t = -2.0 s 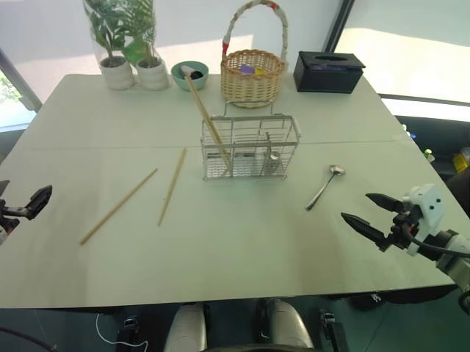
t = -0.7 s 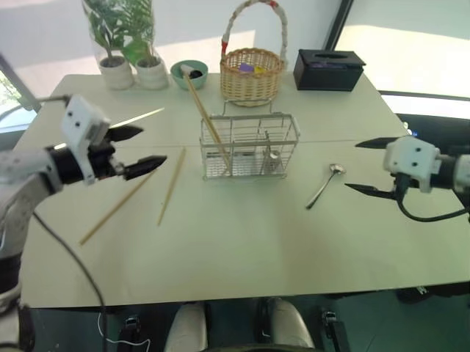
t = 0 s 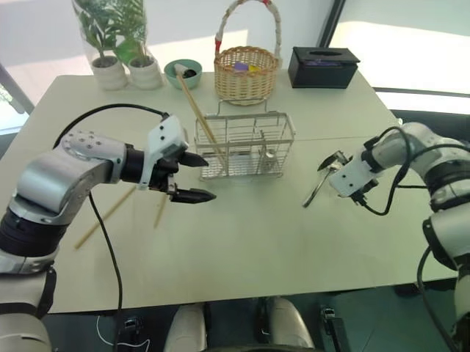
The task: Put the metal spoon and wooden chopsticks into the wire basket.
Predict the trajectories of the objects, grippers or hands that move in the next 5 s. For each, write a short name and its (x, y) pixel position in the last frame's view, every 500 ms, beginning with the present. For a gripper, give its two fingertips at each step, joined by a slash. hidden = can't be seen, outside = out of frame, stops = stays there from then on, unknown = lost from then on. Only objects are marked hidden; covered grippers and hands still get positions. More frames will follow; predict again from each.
metal spoon: (323, 183) (321, 183) (319, 183) (308, 164) (316, 71) (283, 81) (271, 130) (266, 147) (275, 152) stops
wooden chopstick: (113, 209) (113, 209) (109, 212) (109, 212) (115, 208) (115, 208) (114, 209) (113, 210) (121, 203) stops
wooden chopstick: (167, 188) (167, 188) (163, 189) (161, 190) (168, 187) (168, 187) (168, 187) (166, 188) (174, 185) stops
left gripper: (217, 197)/(209, 164) (219, 197)/(211, 164) (222, 192)/(214, 159) (222, 185)/(213, 153) (214, 159)/(201, 128) (214, 153)/(199, 120) (199, 146)/(182, 114) (162, 130)/(138, 102) (138, 169)/(117, 151) (150, 181)/(130, 166) (154, 179)/(141, 171)
right gripper: (336, 191)/(317, 170) (327, 186)/(308, 164) (322, 182)/(317, 177) (308, 165)/(305, 161) (309, 83)/(311, 78) (278, 97)/(279, 92) (277, 129)/(284, 109) (293, 143)/(301, 101) (278, 181)/(289, 140) (275, 185)/(289, 149) (278, 194)/(292, 159)

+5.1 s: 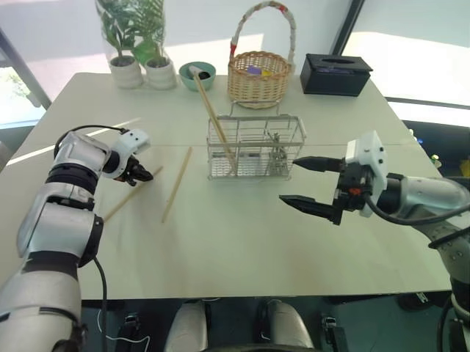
wooden chopstick: (123, 202) (119, 171) (136, 92) (178, 46) (208, 91) (227, 118) stops
wooden chopstick: (176, 184) (176, 184) (176, 184) (176, 184) (176, 184) (176, 184) (176, 184) (174, 180) (171, 174) (172, 147) (188, 29)
left gripper: (154, 178)/(142, 172) (141, 147)/(137, 144) (126, 103)/(124, 100) outside outside (221, 61)/(195, 55) (179, 127)/(156, 111) (184, 142)/(168, 130) (180, 148)/(170, 141) (176, 153)/(171, 150) outside
right gripper: (278, 197)/(292, 161) (279, 197)/(293, 161) (280, 197)/(294, 162) (281, 194)/(296, 160) (282, 191)/(299, 158) (283, 186)/(301, 154) (275, 186)/(291, 153) (277, 189)/(292, 157) (278, 195)/(293, 162) (280, 200)/(295, 166) (285, 199)/(299, 164)

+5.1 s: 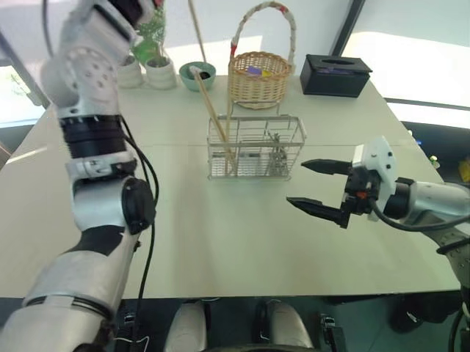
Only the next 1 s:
wooden chopstick: (191, 6) (222, 78) (226, 112)
left gripper: outside (226, 49)/(220, 48) (203, 37)/(173, 31)
right gripper: (286, 199)/(300, 164) (287, 195)/(304, 163) (291, 183)/(309, 152)

